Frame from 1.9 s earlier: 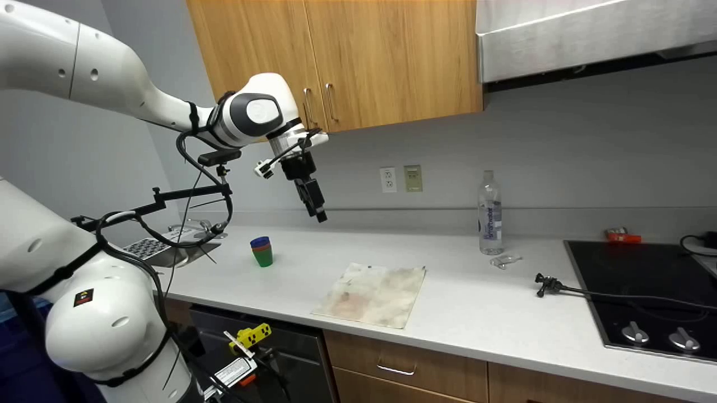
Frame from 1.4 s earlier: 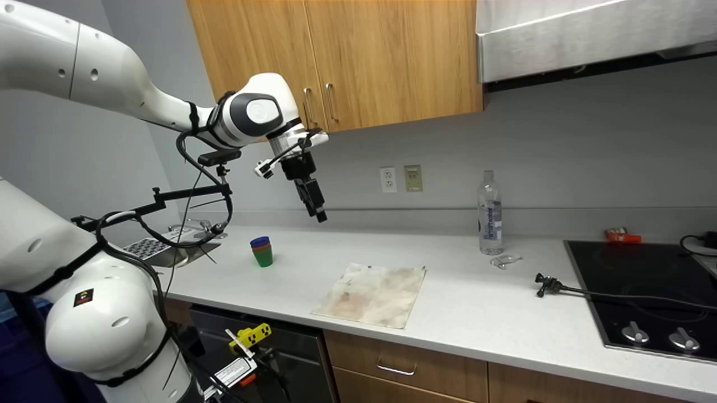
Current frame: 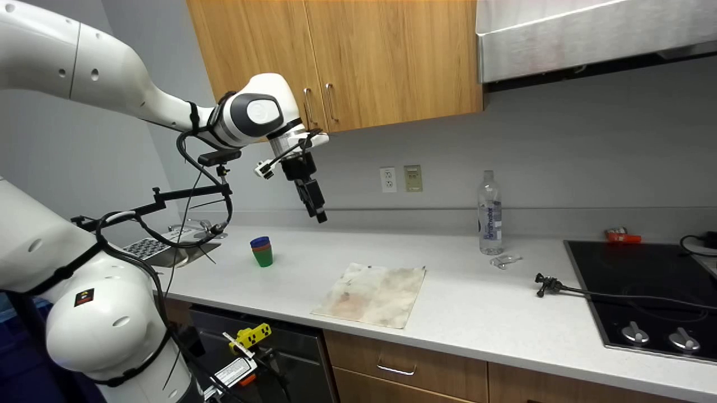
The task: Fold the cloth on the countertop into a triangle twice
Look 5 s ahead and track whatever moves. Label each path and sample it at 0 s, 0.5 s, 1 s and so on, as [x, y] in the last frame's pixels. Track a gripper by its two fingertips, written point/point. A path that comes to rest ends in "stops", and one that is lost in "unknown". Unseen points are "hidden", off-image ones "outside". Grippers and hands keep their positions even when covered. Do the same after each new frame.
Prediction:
gripper: [324, 221]/[315, 216] [333, 227]/[324, 220] [349, 242]/[338, 232] [353, 250]/[341, 239] [355, 253]/[343, 243] [373, 269]/[356, 258] [373, 271]/[356, 260] [387, 287]/[365, 274] [388, 298]/[365, 285] [391, 308]/[369, 293] [400, 318]/[380, 301]

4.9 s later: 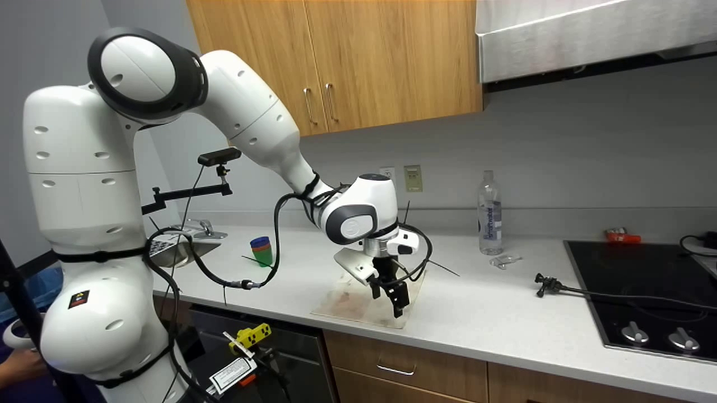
gripper: [398, 316]/[378, 299] [405, 323]/[386, 305] [405, 327]/[387, 309] [404, 330]/[386, 311] [405, 330]/[389, 311] [403, 322]/[388, 304] [402, 319]/[395, 310] [402, 311]/[402, 310] [395, 283]/[394, 283] [380, 266]/[380, 265] [374, 262]/[373, 262]

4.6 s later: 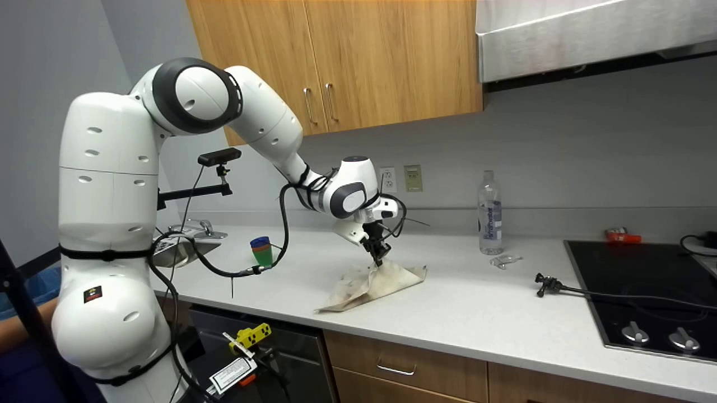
gripper: [380, 265]/[379, 265] [371, 261]/[370, 261] [361, 257]/[360, 256] [362, 257]/[354, 253] [362, 254]/[344, 246] [347, 268]/[329, 259] [330, 284]/[312, 275] [325, 295]/[307, 286] [326, 297]/[308, 287] [328, 303]/[311, 293] [325, 308]/[314, 301]

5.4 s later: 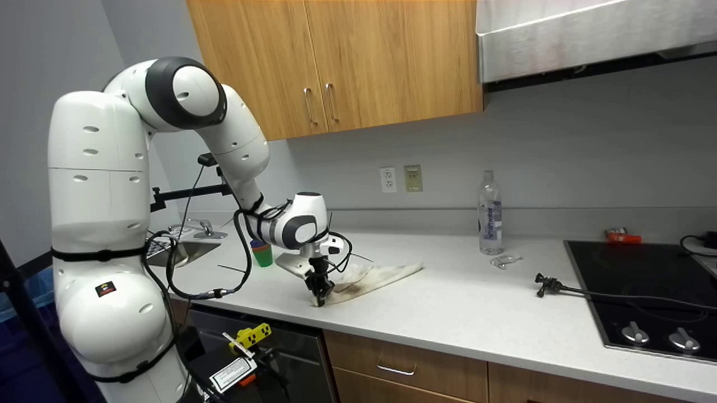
gripper: [322, 305]/[319, 303] [307, 308]/[306, 308] [311, 286]/[310, 286] [345, 277]/[344, 277] [371, 281]/[371, 280] [380, 274]/[380, 274] [389, 275]/[381, 273] [395, 269]/[378, 265] [384, 250]/[365, 247] [369, 226]/[347, 223] [357, 207]/[335, 204]

